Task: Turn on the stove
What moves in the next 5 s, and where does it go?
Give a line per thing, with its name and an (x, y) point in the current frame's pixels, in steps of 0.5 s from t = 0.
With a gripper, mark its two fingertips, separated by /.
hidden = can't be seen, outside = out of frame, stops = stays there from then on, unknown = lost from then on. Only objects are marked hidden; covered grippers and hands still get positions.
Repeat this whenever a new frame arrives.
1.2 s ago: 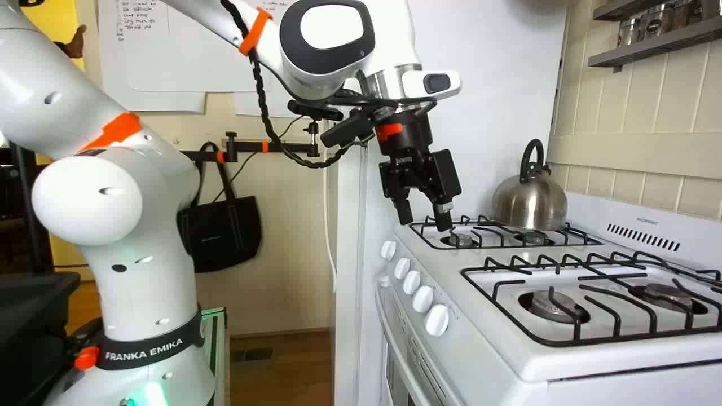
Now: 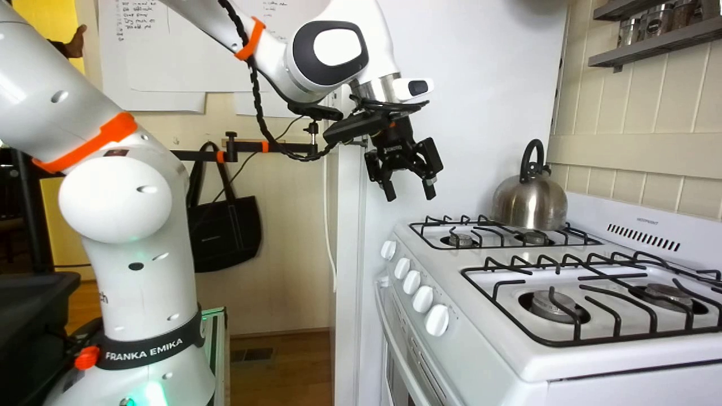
gripper: (432, 199)/(394, 202) (410, 200)/(373, 200) (407, 201)/(371, 201) (391, 207)/(358, 203) (380, 209)/(352, 202) (379, 213)/(353, 204) (371, 227)/(352, 215) (376, 240)/(364, 229) (379, 251)/(376, 247) (387, 260)/(387, 260) (392, 260)/(391, 260)

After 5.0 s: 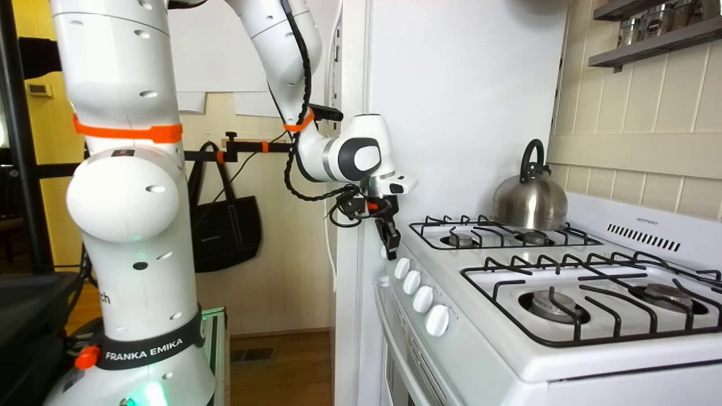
gripper: (392, 260)/(391, 260) (391, 264)/(391, 264) (395, 264)/(395, 264) (395, 264)/(395, 264) (398, 263)/(398, 263) (398, 263)/(398, 263) (398, 263)/(398, 263) (396, 262)/(396, 262) (391, 253)/(391, 253) (388, 241)/(386, 239) (385, 234)/(375, 226)

